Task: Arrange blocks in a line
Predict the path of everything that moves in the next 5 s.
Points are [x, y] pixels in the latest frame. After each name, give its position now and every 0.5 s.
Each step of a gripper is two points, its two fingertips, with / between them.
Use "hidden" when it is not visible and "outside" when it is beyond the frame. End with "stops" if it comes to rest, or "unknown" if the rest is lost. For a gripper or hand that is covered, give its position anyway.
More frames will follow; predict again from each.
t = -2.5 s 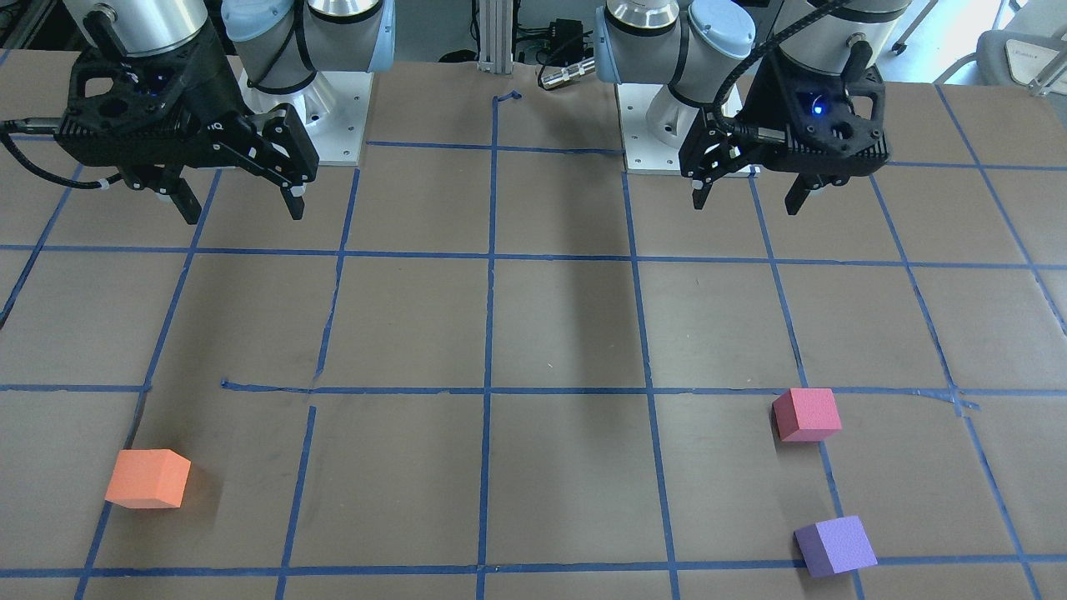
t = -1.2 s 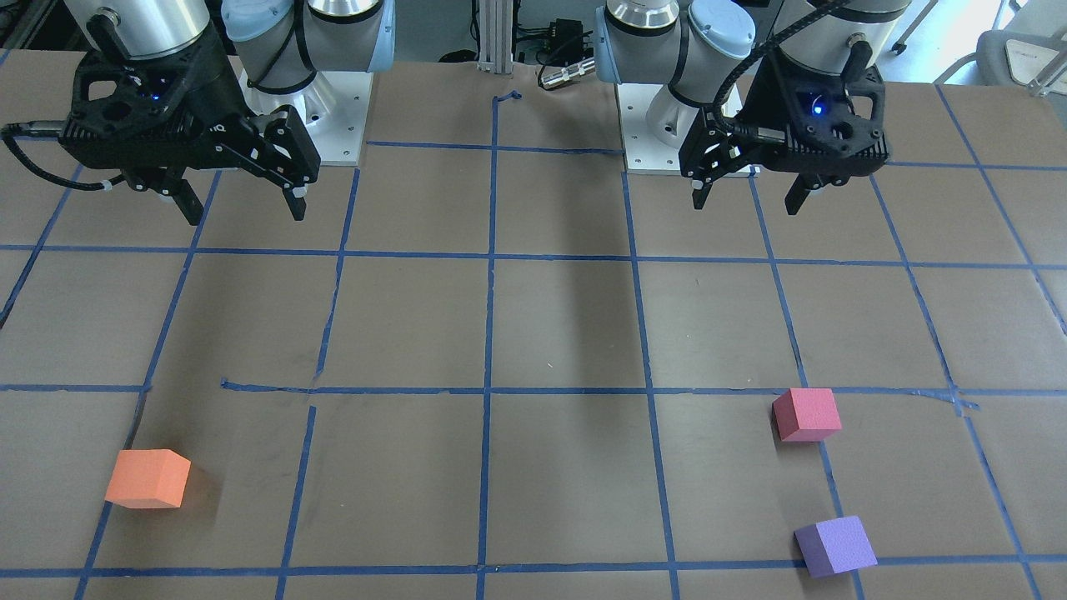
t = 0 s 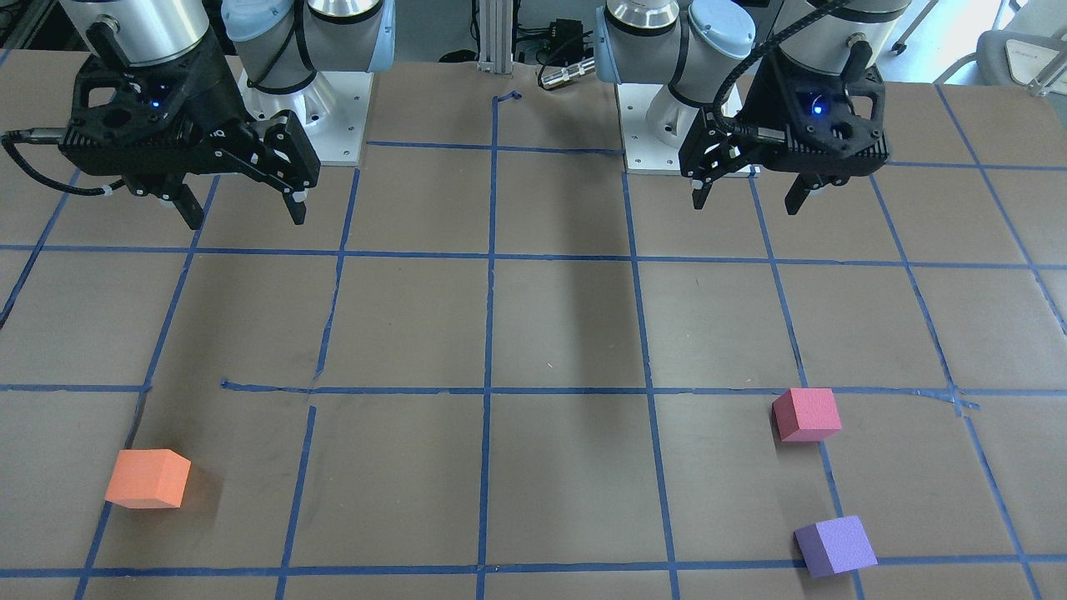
orange block: [148, 478] [148, 478] [148, 478] [148, 478] [148, 478] [148, 478] [148, 478] [147, 481] [146, 483] [166, 484] [268, 480]
robot's right gripper: [297, 219]/[203, 223] [215, 248]/[118, 245] [97, 352]/[6, 339] [123, 469]/[42, 467] [155, 493]/[80, 498] [167, 499]/[96, 505] [176, 495]/[108, 502] [173, 490]/[123, 495] [167, 490]/[123, 494] [175, 499]/[129, 505] [256, 505]/[211, 510]

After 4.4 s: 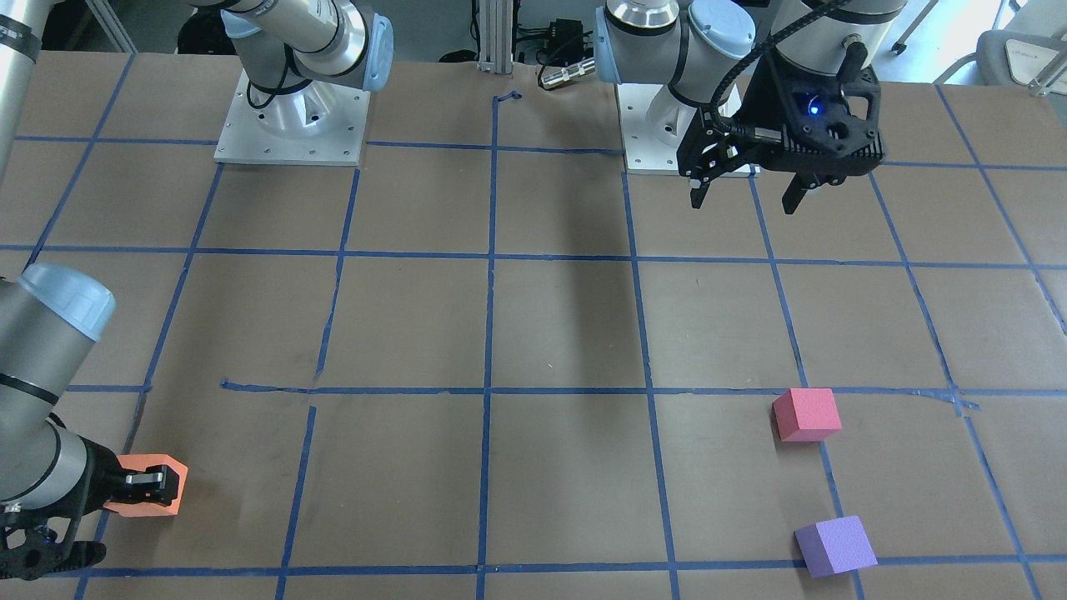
orange block: [145, 485] [247, 481] [349, 477] [436, 474] [481, 478] [499, 480] [500, 481] [502, 482] [505, 481] stops
robot's left gripper: [781, 210]/[697, 205] [781, 209]/[697, 205] [781, 209]/[697, 204] [781, 209]/[698, 204] [782, 209]/[698, 204] [782, 208]/[698, 204] [781, 210]/[697, 205] [781, 210]/[697, 205] [796, 216]/[712, 210] [806, 212]/[723, 208] [807, 210]/[724, 205]
robot's right gripper: [167, 497]/[122, 503] [235, 503]/[189, 510] [355, 498]/[312, 504] [461, 480]/[420, 484] [510, 484]/[469, 487] [520, 491]/[478, 494] [521, 490]/[479, 493] [522, 490]/[480, 493] [528, 490]/[486, 493] [533, 490]/[490, 493] [539, 488]/[480, 491]

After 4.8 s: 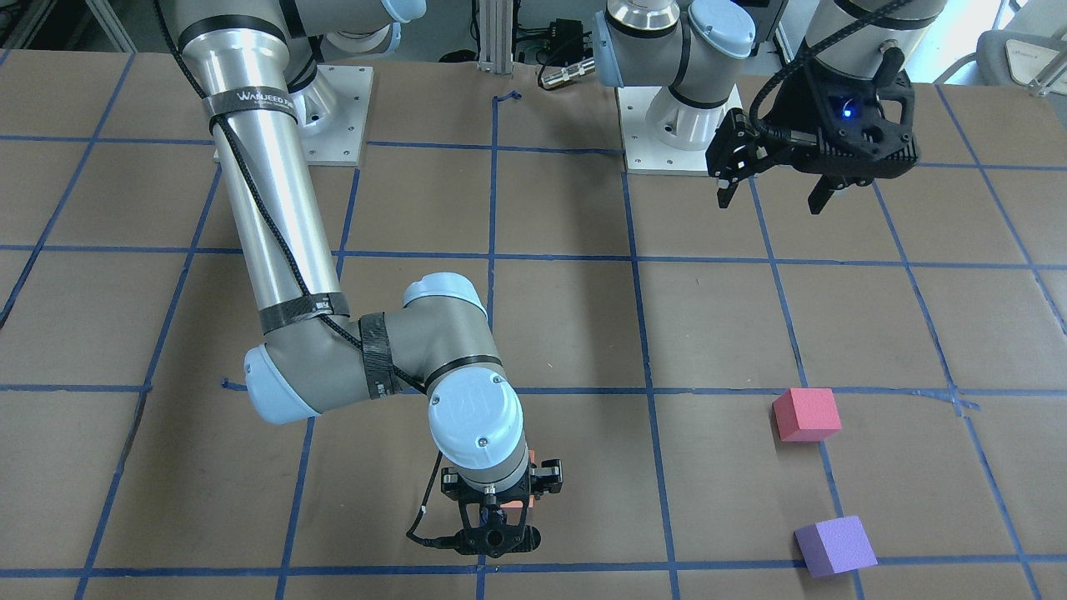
orange block: [510, 478] [510, 478] [510, 478] [510, 478] [510, 478] [510, 478] [510, 478] [511, 478] [516, 477] [522, 475] [647, 476]
robot's left gripper: [806, 210]/[724, 205] [810, 209]/[726, 205] [805, 212]/[721, 208] [724, 261]/[641, 259] [631, 374]/[555, 373] [574, 431]/[504, 434] [543, 471]/[474, 474] [545, 483]/[479, 486] [543, 477]/[485, 481] [544, 473]/[505, 476] [657, 472]/[616, 477]
robot's right gripper: [534, 489]/[486, 492] [542, 486]/[474, 490] [469, 402]/[385, 401] [395, 292]/[308, 286] [291, 274]/[199, 270] [266, 267]/[173, 265] [272, 258]/[178, 252] [332, 249]/[243, 245] [342, 257]/[253, 255] stops

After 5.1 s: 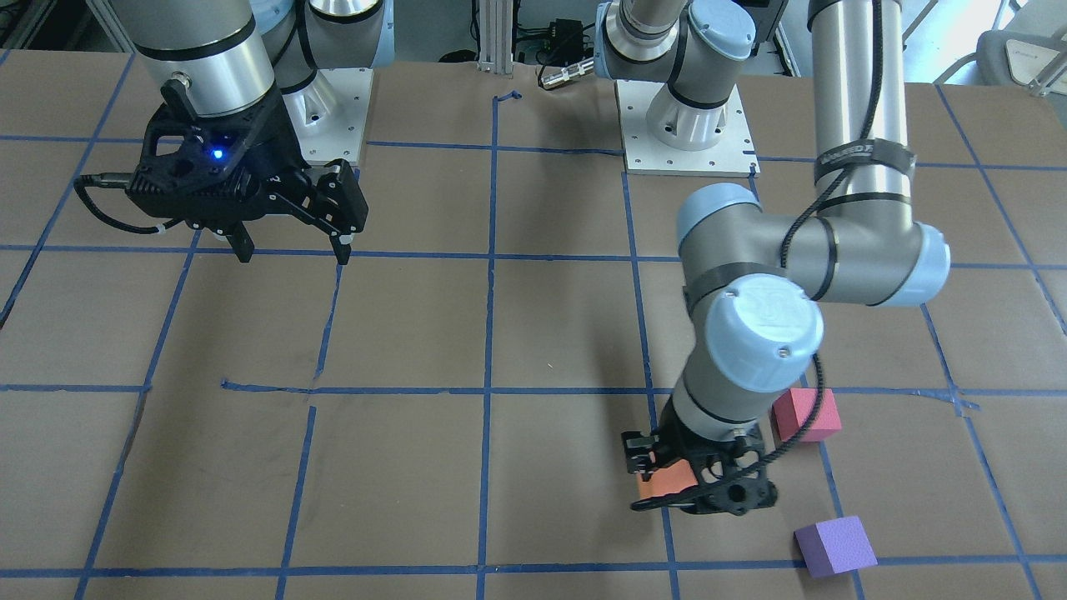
orange block: [669, 477] [732, 476] [796, 475] [841, 475] [833, 477] [824, 478] stops
robot's left gripper: [681, 471]/[641, 476] [824, 471]/[783, 473] [871, 474]/[831, 473] [858, 476]/[820, 475] [842, 481]/[806, 479] [837, 481]/[801, 480] [836, 481]/[801, 480] stops

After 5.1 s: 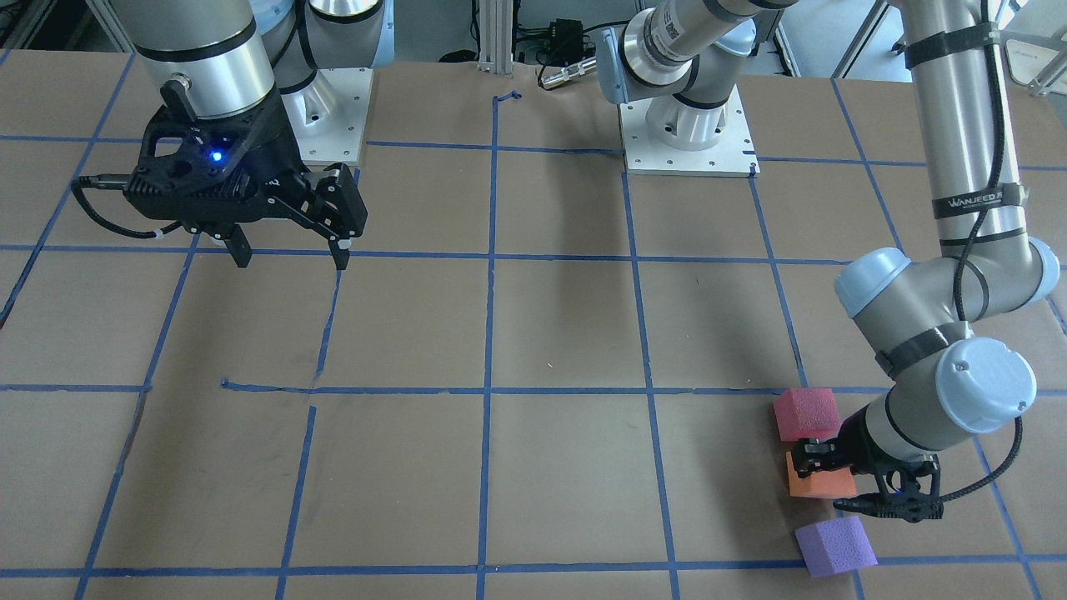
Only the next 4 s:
robot's left gripper: [837, 473]/[801, 472] [835, 473]/[801, 474] [834, 472]/[800, 474] [851, 471]/[800, 473] [867, 438]/[807, 438] [846, 354]/[774, 348] [774, 246]/[693, 238] [760, 218]/[678, 214] [759, 210]/[678, 207]

